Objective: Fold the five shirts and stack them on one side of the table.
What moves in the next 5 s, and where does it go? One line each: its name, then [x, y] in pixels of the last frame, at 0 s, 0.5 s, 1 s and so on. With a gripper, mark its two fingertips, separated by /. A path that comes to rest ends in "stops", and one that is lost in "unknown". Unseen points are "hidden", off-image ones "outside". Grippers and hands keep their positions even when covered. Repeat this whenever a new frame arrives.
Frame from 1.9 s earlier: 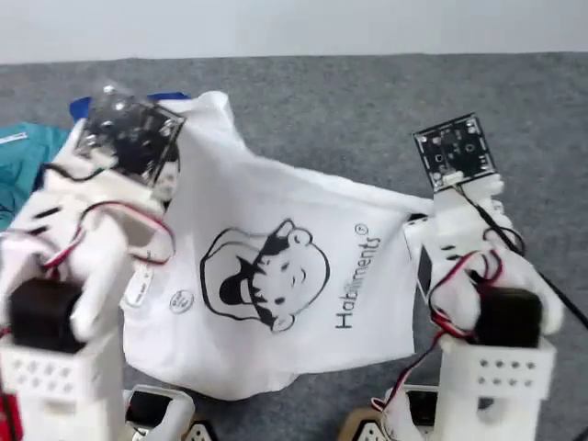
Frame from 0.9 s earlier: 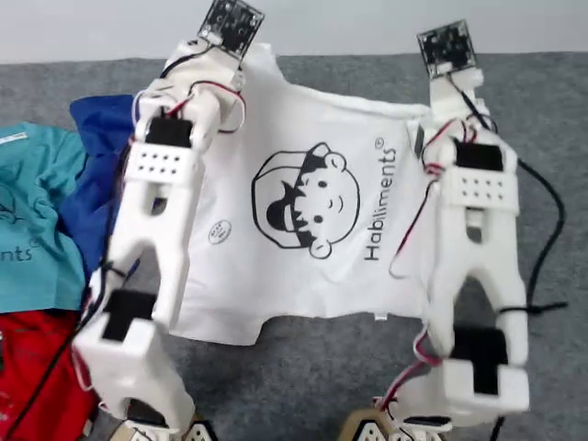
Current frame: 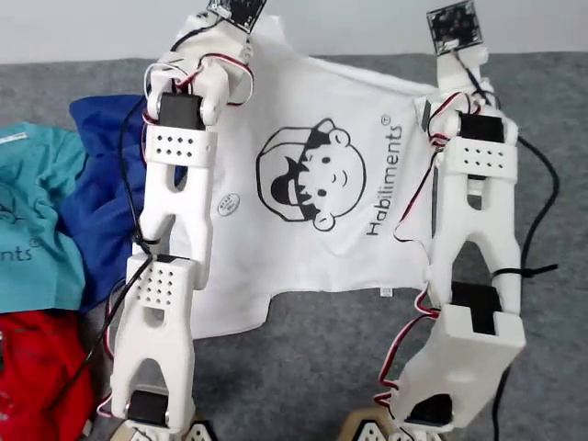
white printed T-shirt: [299, 184] [292, 220] [289, 237] [290, 243] stops
left gripper: [218, 62]/[225, 67] [222, 128]/[229, 133] [222, 183]/[228, 188] [218, 215]/[223, 221] [212, 245]/[218, 249] [200, 263]/[212, 258] [188, 281]/[206, 266] [170, 243]/[190, 232] [192, 209]/[202, 214] [203, 209]/[211, 214] [214, 227]/[221, 232]
right gripper: [435, 101]/[445, 97] [424, 164]/[432, 161] [415, 200]/[424, 197] [416, 223]/[424, 219] [416, 244]/[423, 239] [416, 255]/[423, 249] [415, 266]/[423, 258] [420, 245]/[434, 226] [413, 204]/[421, 200] [399, 207]/[407, 205] [397, 204]/[405, 202]

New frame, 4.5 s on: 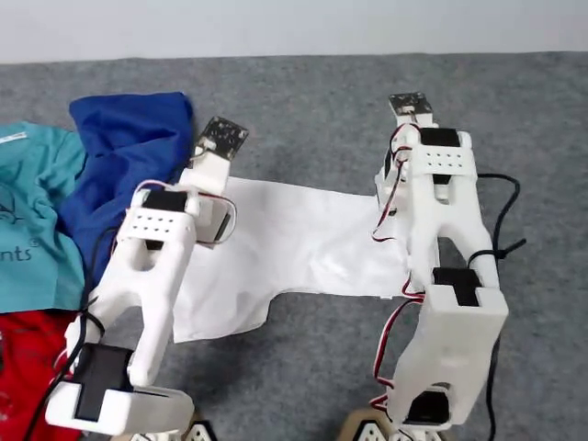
white printed T-shirt: [291, 247] [291, 247] [292, 246] [296, 246] [300, 245] stops
left gripper: [203, 209]/[211, 214] [214, 227]/[221, 232] stops
right gripper: [399, 207]/[407, 205] [397, 204]/[405, 202] [406, 209]/[414, 208] [425, 210]/[433, 209] [444, 210]/[453, 210] [458, 197]/[466, 197] [449, 196]/[457, 196] [425, 227]/[433, 227] [410, 272]/[418, 272] [435, 282]/[443, 282] [422, 215]/[430, 213]

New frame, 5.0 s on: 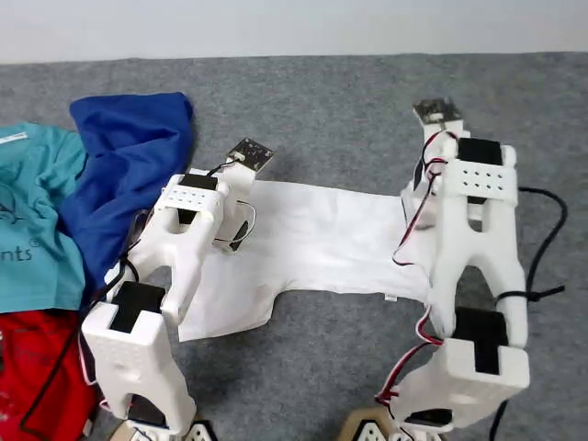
left gripper: [215, 228]/[222, 232] [215, 228]/[222, 232] [215, 228]/[222, 232] [215, 228]/[222, 232] [215, 225]/[222, 229] [214, 210]/[222, 214] [214, 196]/[222, 199] [210, 179]/[219, 183] [90, 168]/[100, 169] [11, 223]/[20, 220] outside
right gripper: [422, 215]/[430, 213] [420, 208]/[429, 207] [433, 208]/[442, 207] [448, 204]/[456, 203] [410, 178]/[418, 176] [430, 180]/[438, 178] [450, 181]/[458, 181] [467, 180]/[475, 180] [399, 211]/[407, 209] [304, 252]/[311, 245] [232, 282]/[246, 271]

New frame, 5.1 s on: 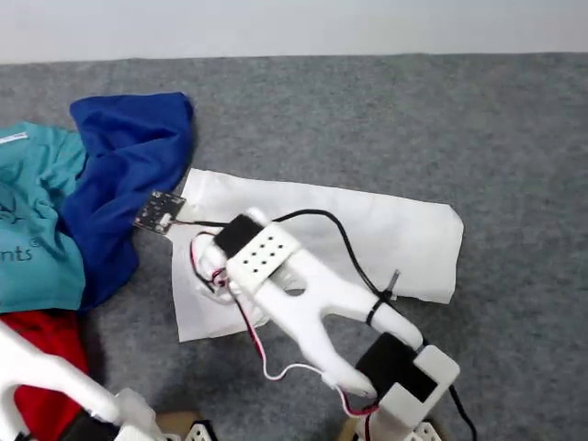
right gripper: [218, 289]/[233, 276] [201, 290]/[216, 270] [185, 291]/[199, 264] [176, 292]/[191, 263] [178, 289]/[190, 267] [174, 280]/[182, 269] [171, 259]/[177, 252] [211, 290]/[225, 275] [230, 319]/[244, 299] [225, 331]/[235, 308] [224, 331]/[231, 309]

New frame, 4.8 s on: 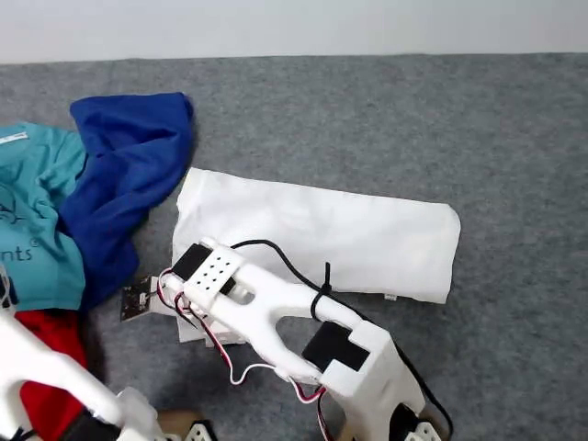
white printed T-shirt: [303, 246] [304, 246] [305, 246] [306, 245] [308, 243] [311, 240] stops
right gripper: [222, 338]/[230, 314] [226, 320]/[232, 302] [229, 302]/[235, 290] [232, 284]/[237, 277] [239, 266]/[244, 260] [246, 248]/[251, 242] [252, 235]/[259, 229] [256, 245]/[267, 236] [260, 254]/[275, 242] [258, 237]/[274, 226] [301, 214]/[316, 207]

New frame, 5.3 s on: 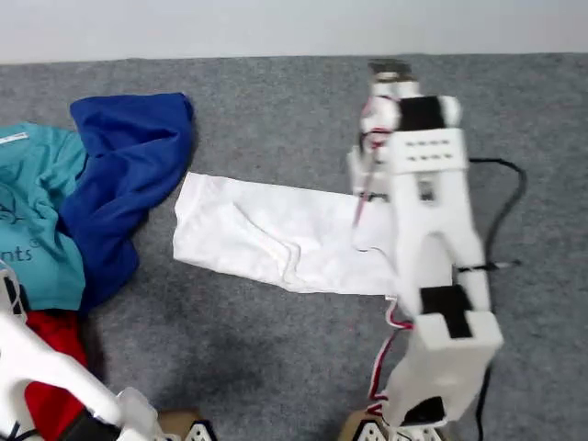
white printed T-shirt: [312, 238] [312, 238] [312, 238] [314, 238] [332, 242] [375, 251] [370, 250] [342, 244] [322, 240] [317, 238] [312, 236]
left gripper: [3, 279]/[10, 275] [8, 274]/[16, 269] [14, 268]/[22, 264] [19, 264]/[27, 260] [20, 266]/[28, 262] [21, 266]/[29, 262] [23, 267]/[31, 263] [30, 275]/[38, 271] stops
right gripper: [367, 201]/[383, 198] [385, 218]/[400, 217] [403, 235]/[417, 235] [420, 248]/[432, 250] [441, 251]/[448, 253] [481, 257]/[488, 260] [445, 239]/[453, 241] [380, 224]/[388, 224] [318, 213]/[326, 210] [286, 208]/[294, 204] [272, 206]/[280, 202]

